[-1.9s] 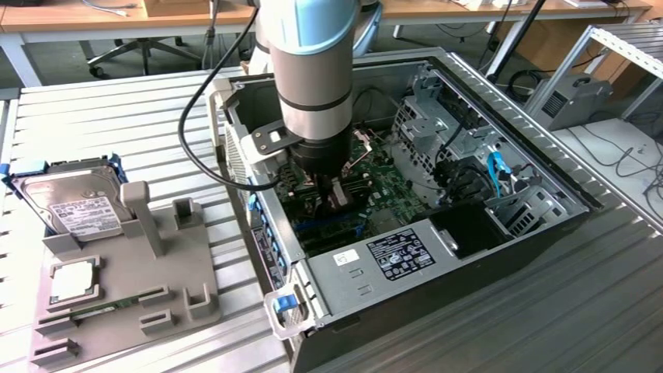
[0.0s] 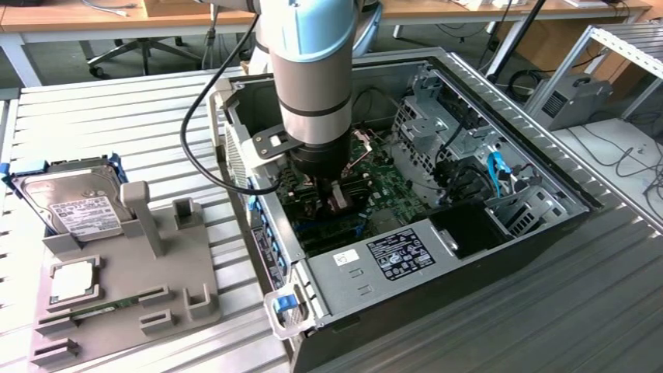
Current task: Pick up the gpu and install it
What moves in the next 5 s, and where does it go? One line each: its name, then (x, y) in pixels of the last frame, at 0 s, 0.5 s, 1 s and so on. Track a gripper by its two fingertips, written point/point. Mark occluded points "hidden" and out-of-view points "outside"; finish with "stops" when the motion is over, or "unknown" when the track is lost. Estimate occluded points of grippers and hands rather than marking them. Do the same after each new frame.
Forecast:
gripper: (325, 205)/(329, 213) (323, 203)/(330, 215) (323, 201)/(331, 216) (325, 192)/(333, 207) (327, 182)/(335, 197) (333, 180)/(339, 190) (347, 182)/(347, 182) (356, 178)/(356, 179) (363, 175)/(363, 176) stops

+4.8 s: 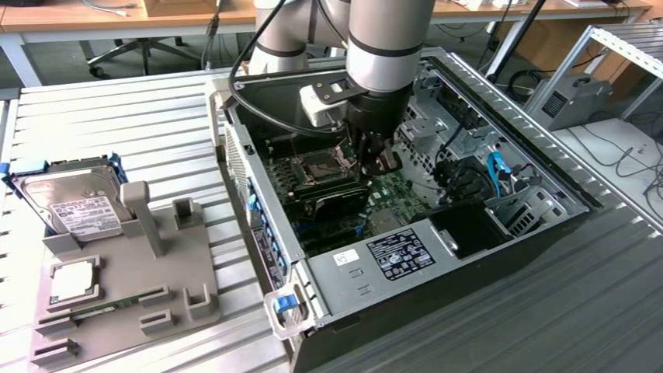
gripper: (363, 175)/(363, 176) (357, 178)/(357, 178) (346, 181)/(346, 181) (341, 185)/(341, 185) (321, 191)/(321, 192) (312, 196)/(312, 196) (311, 199)/(311, 199) (311, 200)/(311, 201) (311, 200)/(311, 200) (313, 190)/(313, 191) (316, 184)/(316, 185)

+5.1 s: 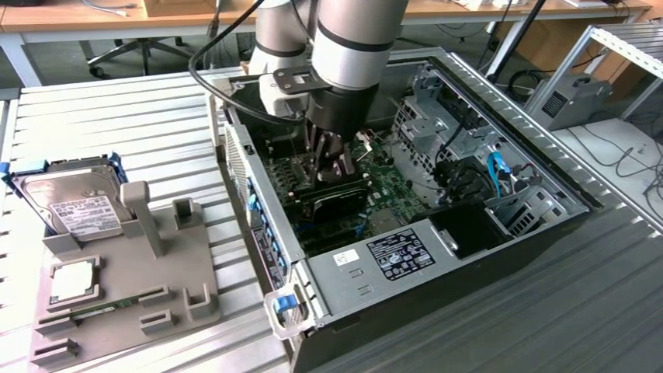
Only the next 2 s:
gripper: (318, 184)/(318, 184) (328, 179)/(328, 180) (336, 176)/(336, 176) (342, 172)/(342, 172) (344, 170)/(344, 170)

